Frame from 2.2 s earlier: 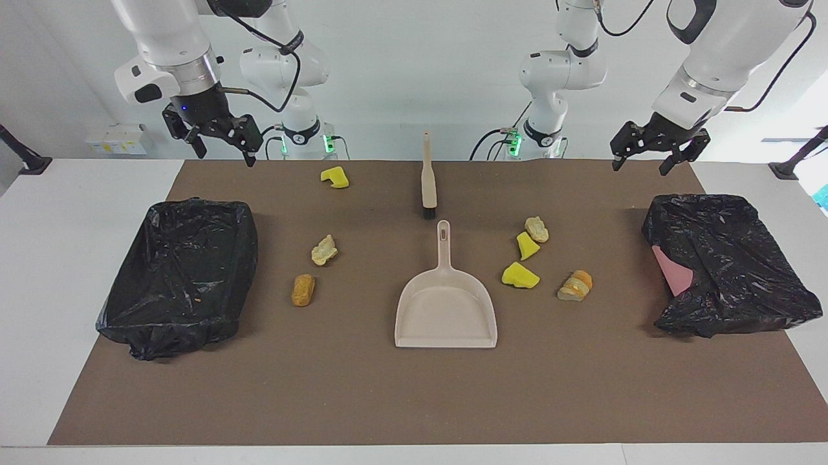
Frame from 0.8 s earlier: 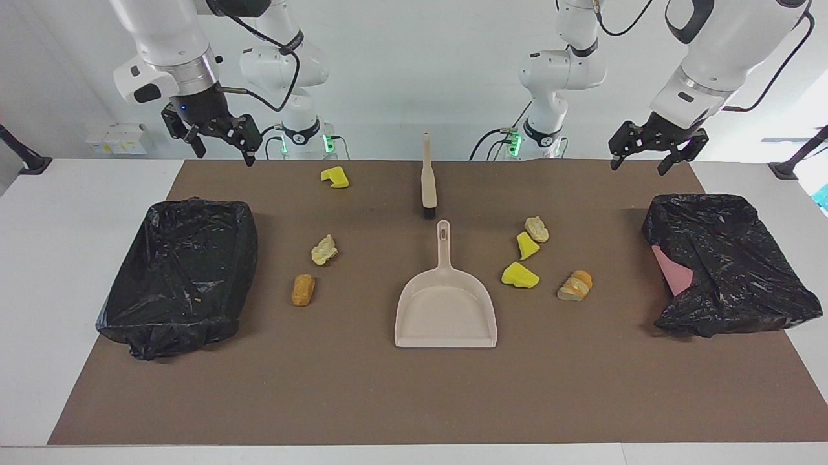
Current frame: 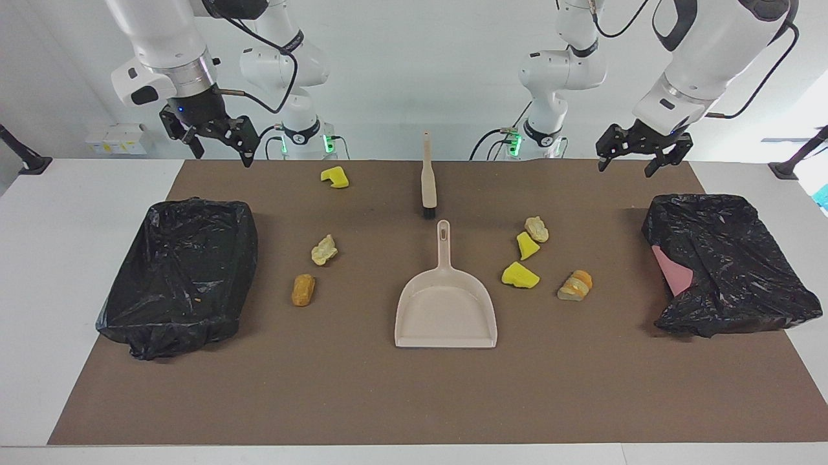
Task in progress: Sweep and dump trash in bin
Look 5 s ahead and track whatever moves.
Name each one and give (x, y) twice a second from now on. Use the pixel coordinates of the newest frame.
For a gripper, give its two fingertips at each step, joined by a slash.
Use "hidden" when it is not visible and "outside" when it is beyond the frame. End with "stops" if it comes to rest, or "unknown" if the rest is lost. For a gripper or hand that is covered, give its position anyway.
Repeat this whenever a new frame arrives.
beige dustpan: (445, 301) (445, 301) (445, 301) (445, 301) (445, 301) (445, 301) (445, 301) (449, 300) (441, 294) (419, 284) (403, 269)
beige hand brush with black bristles: (428, 181) (428, 181) (428, 181) hidden hidden hidden hidden hidden hidden (431, 188) (468, 203)
robot's left gripper: (604, 168)/(647, 173) (584, 172)/(626, 178) (514, 188)/(551, 200) (462, 181)/(491, 196) (425, 155)/(452, 167) (414, 149)/(441, 158) (411, 150)/(438, 159) (412, 156)/(434, 163) (419, 160)/(427, 163) (429, 165)/(437, 166) (459, 177)/(468, 177)
robot's right gripper: (202, 155)/(247, 163) (233, 180)/(278, 187) (325, 213)/(366, 220) (380, 232)/(419, 237) (420, 254)/(457, 256) (430, 258)/(465, 255) (432, 256)/(460, 254) (436, 254)/(448, 252) (407, 249)/(419, 245) (371, 248)/(381, 239) (351, 251)/(356, 240)

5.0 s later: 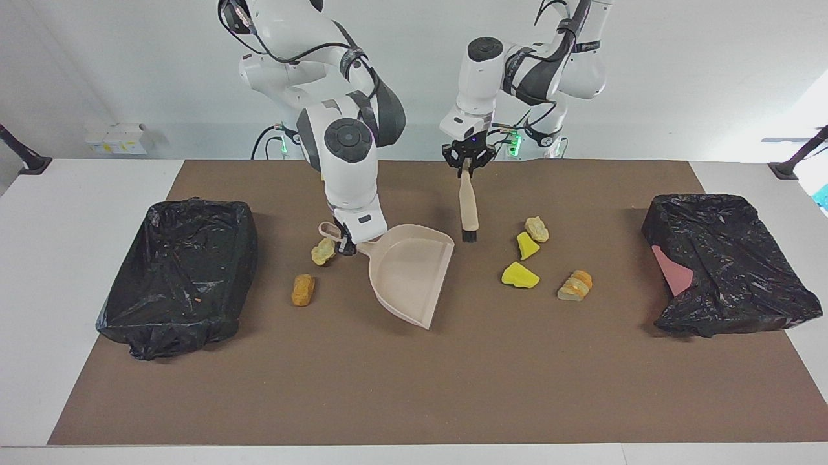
beige hand brush with black bristles: (467, 203) (506, 211) (536, 211) (535, 218) (492, 229) (450, 238) (469, 246) (550, 254) (595, 259) (564, 266) (495, 258)
yellow and green sponge piece: (527, 245) (527, 245) (527, 245) (520, 251) (495, 271) (470, 291) (470, 291) (470, 291) (470, 291) (469, 291) (436, 288)
large yellow and green sponge piece: (520, 275) (520, 275) (520, 275) (520, 275) (517, 284) (514, 294) (514, 294) (514, 294) (514, 294) (503, 296) (457, 290)
small bread piece: (536, 229) (536, 229) (536, 229) (526, 236) (480, 250) (431, 262) (420, 261) stops
orange striped bread piece: (576, 285) (576, 285) (576, 285) (576, 285) (576, 285) (576, 285) (576, 285) (576, 285) (576, 285) (543, 293) (477, 284)
robot's left gripper: (458, 177)/(467, 177) (503, 193)/(512, 191) (529, 187)/(537, 183) (514, 196)/(522, 193) (491, 213)/(499, 212) (438, 211)/(446, 212) (456, 218)/(465, 217) (529, 226)/(538, 223) (584, 232)/(593, 229) (551, 239)/(560, 238) (500, 233)/(509, 235)
robot's right gripper: (352, 251)/(357, 240) (355, 252)/(358, 241) (371, 253)/(372, 243) (369, 254)/(370, 243) stops

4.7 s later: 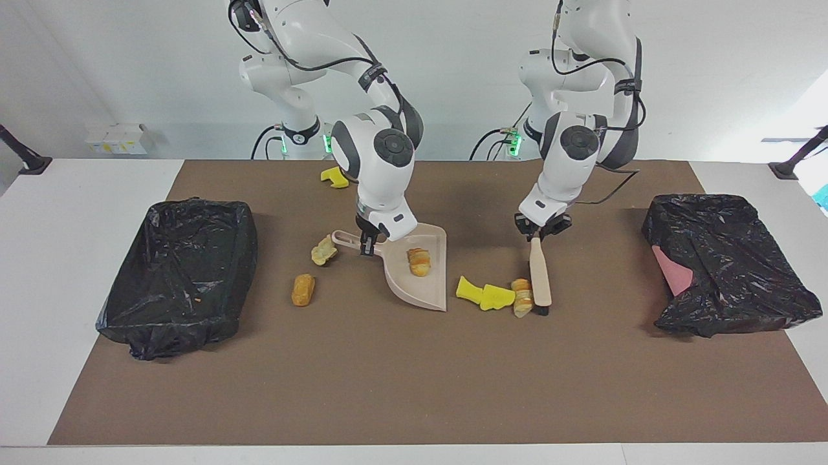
beige dustpan: (408, 262) (408, 262) (408, 262) (401, 264) (397, 267) (399, 267) (400, 267) (396, 267) (373, 265) (308, 257) (235, 250)
beige hand brush with black bristles: (538, 270) (466, 249) (443, 239) (470, 241) (490, 249) (468, 252) (435, 234) (425, 222) (446, 213) (461, 200) (450, 195)
yellow and green sponge piece: (468, 291) (415, 287) (410, 285) (404, 288) (401, 291) (403, 291) (403, 289) (399, 288) (375, 287) (306, 279) (230, 273)
large yellow and green sponge piece: (497, 297) (431, 286) (426, 285) (421, 288) (419, 289) (422, 289) (420, 285) (414, 282) (393, 280) (325, 272) (252, 266)
small bread piece: (419, 261) (418, 261) (418, 261) (412, 262) (408, 264) (410, 265) (404, 262) (394, 260) (373, 257) (310, 247) (241, 240)
orange striped bread piece: (521, 297) (448, 275) (436, 274) (445, 281) (452, 287) (448, 284) (430, 272) (416, 262) (397, 259) (335, 250) (267, 245)
robot's left gripper: (529, 240)/(538, 240) (471, 224)/(480, 226) (446, 212)/(455, 215) (469, 212)/(478, 213) (482, 222)/(491, 222) (466, 227)/(475, 228) (439, 208)/(448, 211) (423, 197)/(432, 200) (438, 186)/(447, 186) (447, 175)/(455, 174) (434, 173)/(443, 172)
robot's right gripper: (364, 254)/(366, 244) (364, 254)/(365, 243) (363, 254)/(365, 243) (356, 255)/(358, 245) (350, 260)/(352, 249) (356, 263)/(357, 252) (354, 262)/(355, 251) (353, 261)/(354, 250) (335, 263)/(336, 252) (250, 251)/(254, 239) (159, 238)/(165, 227)

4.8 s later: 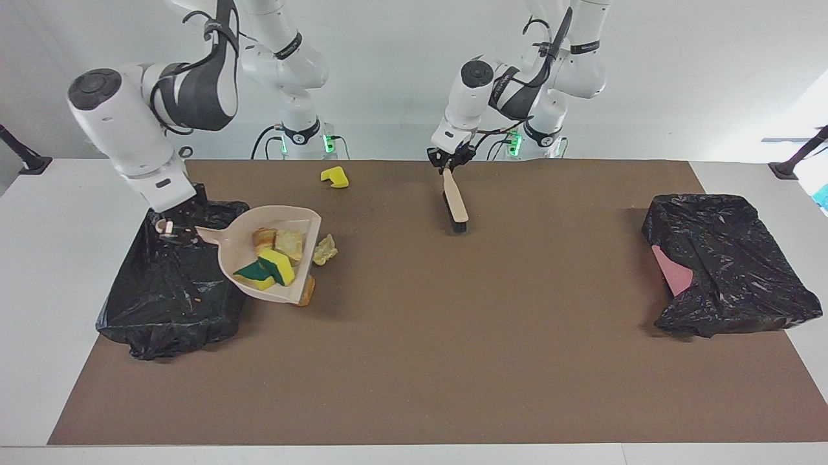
beige dustpan: (259, 251) (207, 249) (165, 247) (149, 244) (131, 240) (118, 229) (129, 226) (178, 246) (252, 273) (330, 288) (422, 283)
yellow and green sponge piece: (254, 274) (201, 272) (160, 269) (152, 267) (153, 265) (158, 262) hidden hidden (169, 261) stops
large yellow and green sponge piece: (276, 266) (226, 266) (185, 266) (178, 270) (184, 288) stops
small bread piece: (264, 240) (215, 240) (175, 238) (177, 238) (206, 243) (206, 243) (206, 243) (206, 243) hidden (206, 243) (206, 243)
orange striped bread piece: (290, 244) (241, 246) (201, 246) (200, 249) (220, 258) (220, 258) (220, 258) (220, 258) hidden (220, 258) (220, 258)
robot's left gripper: (439, 174)/(447, 173) (426, 173)/(448, 172) (450, 196)/(479, 193) (505, 214)/(540, 215) (560, 205)/(601, 208) (604, 188)/(648, 192) (614, 179)/(660, 183) (630, 177)/(677, 182) stops
robot's right gripper: (199, 244)/(205, 232) (130, 235)/(137, 224) (101, 230)/(108, 219) (86, 226)/(92, 214) (70, 215)/(77, 203) (44, 191)/(52, 179) (60, 182)/(68, 170) (113, 199)/(124, 189) (209, 220)/(225, 216) (322, 227)/(336, 226) (418, 226)/(432, 226)

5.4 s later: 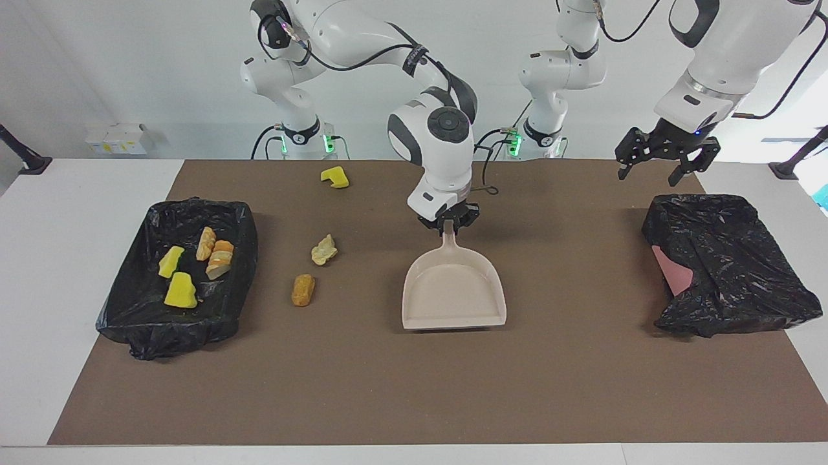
beige dustpan: (453, 283) (457, 284) (458, 284) (458, 284) (458, 284) (458, 284) (458, 284) (458, 284) (453, 283) (469, 284) (490, 277)
beige hand brush with black bristles: hidden hidden hidden hidden (442, 192) (442, 192) (442, 192) hidden hidden (434, 184) (407, 169)
robot's left gripper: (624, 177)/(671, 182) (622, 177)/(669, 182) (616, 178)/(662, 184) (599, 189)/(644, 194) (542, 217)/(586, 221) (483, 244)/(523, 245) (433, 245)/(468, 245) (428, 242)/(460, 241) (441, 240)/(453, 240) (456, 239)/(469, 239) (501, 219)/(515, 222)
robot's right gripper: (442, 234)/(454, 233) (440, 238)/(452, 237) (440, 238)/(452, 237) (428, 240)/(453, 237) (412, 206)/(448, 201) (422, 173)/(453, 167) (423, 161)/(452, 156) (422, 162)/(450, 157) (431, 162)/(441, 161) (430, 159)/(438, 158) (403, 130)/(412, 132)

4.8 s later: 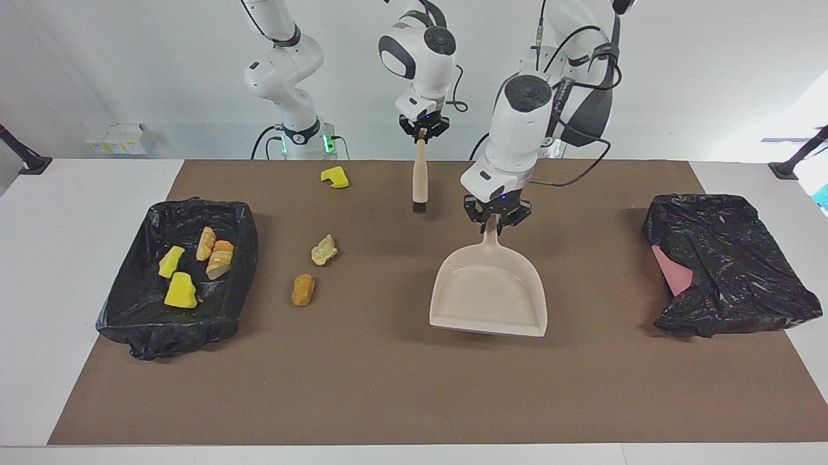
beige dustpan: (489, 284) (492, 262) (491, 238) (479, 224) (466, 225) (466, 225) (465, 225) (464, 226) (462, 229) stops
beige hand brush with black bristles: (420, 173) (377, 161) (355, 151) (353, 148) (347, 153) (352, 165) (352, 183) (349, 210) (333, 233) (299, 240) (291, 236)
notched yellow sponge piece: (335, 177) (335, 177) (335, 177) (335, 177) (335, 177) (335, 177) (330, 195) (340, 220) (345, 234) stops
robot's left gripper: (486, 231)/(499, 233) (518, 209)/(530, 215) (537, 203)/(544, 213) (526, 202)/(530, 212) (506, 210)/(508, 220) (506, 210)/(507, 219) (505, 210)/(506, 219) (503, 211)/(505, 221) (502, 212)/(505, 221) stops
robot's right gripper: (415, 140)/(424, 141) (387, 124)/(395, 128) (381, 121)/(386, 127) (388, 124)/(392, 130) (381, 132)/(386, 139) (386, 142)/(389, 149) (382, 156)/(388, 161) (388, 181)/(395, 186) (354, 192)/(363, 197) (309, 194)/(319, 197) (287, 201)/(297, 202)

